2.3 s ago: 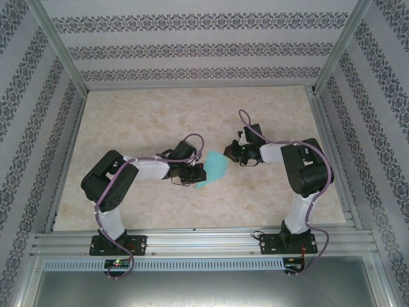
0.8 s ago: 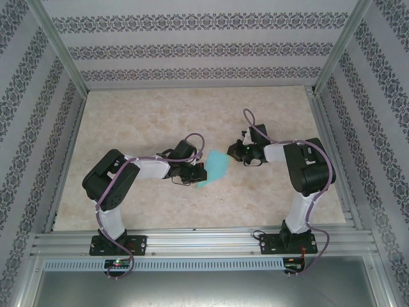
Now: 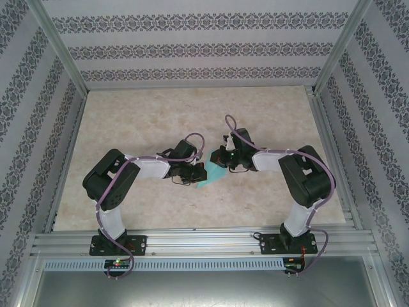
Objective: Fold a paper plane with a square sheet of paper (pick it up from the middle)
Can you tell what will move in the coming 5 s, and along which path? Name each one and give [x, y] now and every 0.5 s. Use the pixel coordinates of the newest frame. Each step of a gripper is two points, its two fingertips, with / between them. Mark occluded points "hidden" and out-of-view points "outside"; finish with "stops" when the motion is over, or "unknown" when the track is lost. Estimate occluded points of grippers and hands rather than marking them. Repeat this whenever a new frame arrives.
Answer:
robot's left gripper: [206, 180]/[206, 180] [205, 180]/[206, 180] [206, 180]/[208, 179] [201, 187]/[201, 187] [192, 193]/[193, 193] [197, 172]/[201, 171] [202, 168]/[208, 167] [202, 170]/[207, 170] stops
robot's right gripper: [210, 160]/[211, 160] [212, 165]/[212, 165] [212, 165]/[212, 165] [212, 165]/[212, 165] [212, 165]/[212, 165] [210, 167]/[211, 167] [221, 165]/[226, 168] [221, 167]/[226, 171] [219, 166]/[223, 170] [213, 161]/[219, 166] [210, 159]/[215, 164]

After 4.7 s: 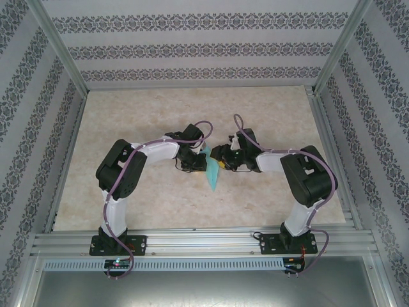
light blue folded paper: [211, 165] [211, 163] [209, 163] [226, 156] [220, 161] [206, 168] stops
robot's left gripper: [202, 171]/[204, 171] [202, 171]/[204, 171] [201, 171]/[203, 171] [180, 157]/[183, 156] [143, 162]/[148, 159] [139, 164]/[146, 160] [175, 167]/[184, 163] [187, 167]/[196, 162] [194, 165]/[203, 160] [201, 161]/[201, 160] [202, 158]/[202, 157]
robot's right gripper: [210, 156]/[215, 162] [208, 162]/[214, 167] [209, 164]/[210, 165] [223, 147]/[225, 147] [221, 159]/[223, 158] [197, 168]/[209, 167] [202, 160]/[204, 161] [207, 161]/[209, 162] [208, 161]/[210, 162] [215, 154]/[219, 158] [207, 177]/[214, 173]

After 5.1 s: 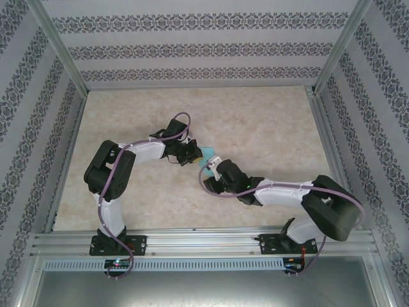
light blue folded paper: [208, 166] [208, 166] [208, 166] [205, 166] [199, 164] stops
robot's left gripper: [202, 158]/[202, 158] [201, 159]/[201, 159] [201, 159]/[201, 159] [197, 161]/[202, 158] [176, 151]/[189, 144] [173, 157]/[186, 150] [176, 162]/[187, 156] [193, 163]/[197, 160] [201, 163]/[205, 160] stops
robot's right gripper: [207, 180]/[214, 174] [209, 177]/[214, 171] [208, 177]/[212, 173] [211, 174]/[211, 174] [206, 172]/[206, 172] [205, 174]/[205, 174] stops

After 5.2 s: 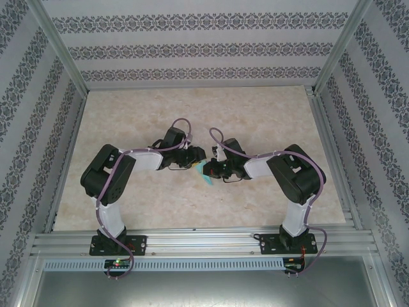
robot's right gripper: [202, 173]/[203, 173] [202, 174]/[202, 174] [201, 173]/[201, 173] [201, 173]/[201, 173] [201, 173]/[202, 173] [206, 175]/[208, 176] [204, 181]/[205, 181] [204, 182]/[206, 183] [203, 187]/[203, 187] [203, 188]/[205, 188] [203, 174]/[205, 175]

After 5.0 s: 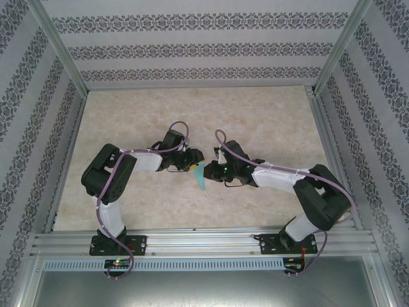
robot's left gripper: [197, 164]/[203, 160] [197, 164]/[203, 160] [197, 164]/[203, 160] [197, 165]/[203, 160] [198, 165]/[204, 160] [197, 165]/[204, 159] [197, 160]/[206, 154] [199, 162]/[207, 156] [201, 159]/[209, 153] [194, 161]/[202, 155] [191, 159]/[199, 154]
robot's right gripper: [204, 175]/[205, 175] [196, 178]/[197, 178] [197, 186]/[197, 186] [202, 193]/[202, 194] [196, 177]/[197, 177] [197, 182]/[198, 182] [201, 186]/[201, 186] stops

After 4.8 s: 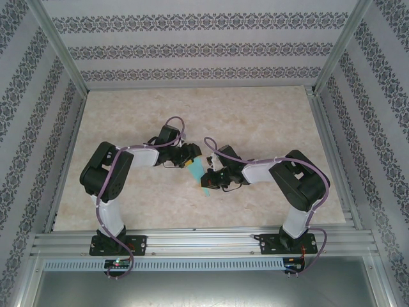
robot's left gripper: [193, 160]/[201, 155] [187, 155]/[194, 150] [181, 142]/[187, 138] [199, 165]/[204, 162] [195, 165]/[199, 163] [195, 165]/[198, 162] [194, 164]/[197, 162] [194, 164]/[197, 162] [194, 164]/[197, 162] [188, 161]/[191, 159] [178, 154]/[182, 151]
robot's right gripper: [201, 186]/[201, 186] [201, 186]/[201, 186] [201, 186]/[201, 186] [201, 186]/[201, 186] [203, 187]/[203, 187] [194, 177]/[194, 178] [199, 187]/[199, 188] [206, 196]/[207, 196] [198, 183]/[199, 183] [200, 186]/[200, 186] [200, 186]/[200, 186]

